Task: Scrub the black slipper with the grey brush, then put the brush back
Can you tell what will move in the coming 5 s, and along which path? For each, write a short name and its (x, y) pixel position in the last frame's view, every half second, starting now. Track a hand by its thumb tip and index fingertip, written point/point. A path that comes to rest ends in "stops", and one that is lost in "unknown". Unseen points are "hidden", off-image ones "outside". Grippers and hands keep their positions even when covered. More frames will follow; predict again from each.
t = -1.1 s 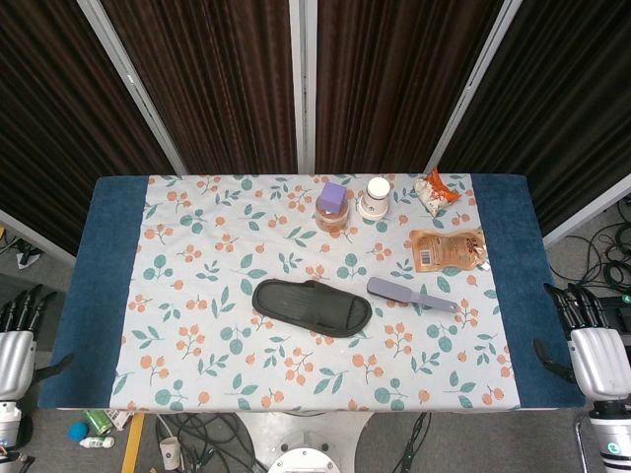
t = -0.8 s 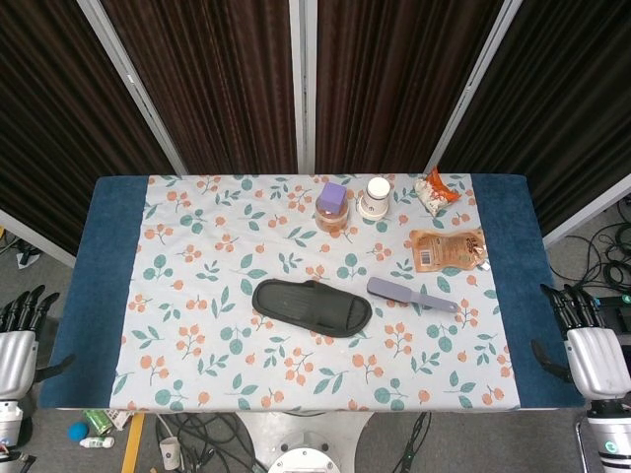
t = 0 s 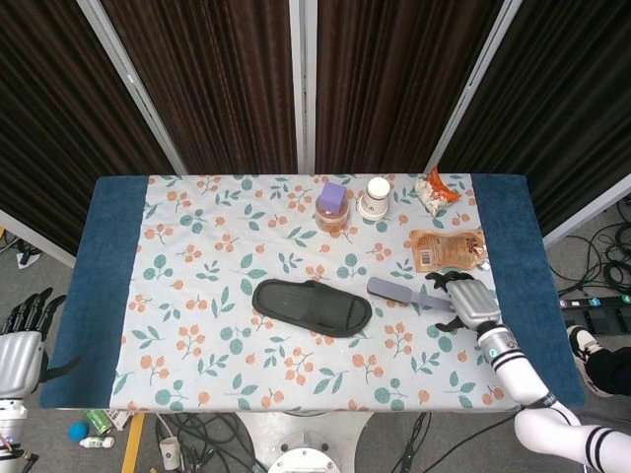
grey brush: (409, 295) (409, 295) (408, 296) (406, 294) (402, 285) (395, 272) (390, 266) (382, 274) (370, 284) (358, 293) (352, 303)
left robot hand: (81, 357)/(66, 296) (83, 358)/(68, 295) (80, 360)/(64, 299) (79, 360)/(63, 299) (96, 350)/(86, 288) (152, 330)/(159, 270) (229, 319)/(256, 266) (256, 316)/(285, 270) (264, 315)/(289, 274) stops
right robot hand: (436, 325)/(426, 277) (432, 322)/(426, 293) (423, 324)/(420, 295) (418, 312)/(419, 293) (413, 298)/(414, 284) (409, 286)/(410, 272) (405, 279)/(406, 265) (397, 286)/(396, 272) (387, 294)/(385, 280) (376, 303)/(371, 288) (372, 310)/(364, 296)

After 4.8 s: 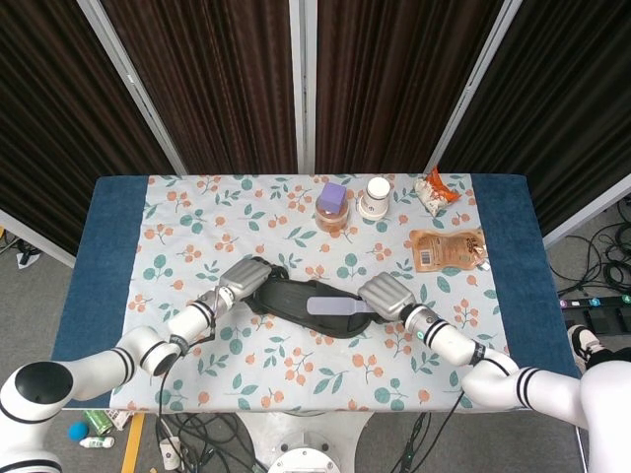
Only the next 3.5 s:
grey brush: (348, 306) (357, 297) (353, 314) (359, 288) (360, 322) (400, 283) (408, 288) (411, 290)
left robot hand: (265, 312)/(288, 277) (265, 312)/(289, 276) (264, 311)/(287, 275) (264, 311)/(288, 274) (263, 310)/(286, 274) (261, 305)/(293, 252) (208, 290)/(218, 228) (135, 295)/(127, 230)
right robot hand: (369, 314)/(361, 300) (376, 305)/(370, 291) (371, 320)/(365, 305) (377, 296)/(371, 282) (379, 328)/(374, 313) (415, 293)/(413, 278) (427, 309)/(413, 265) (467, 301)/(456, 255)

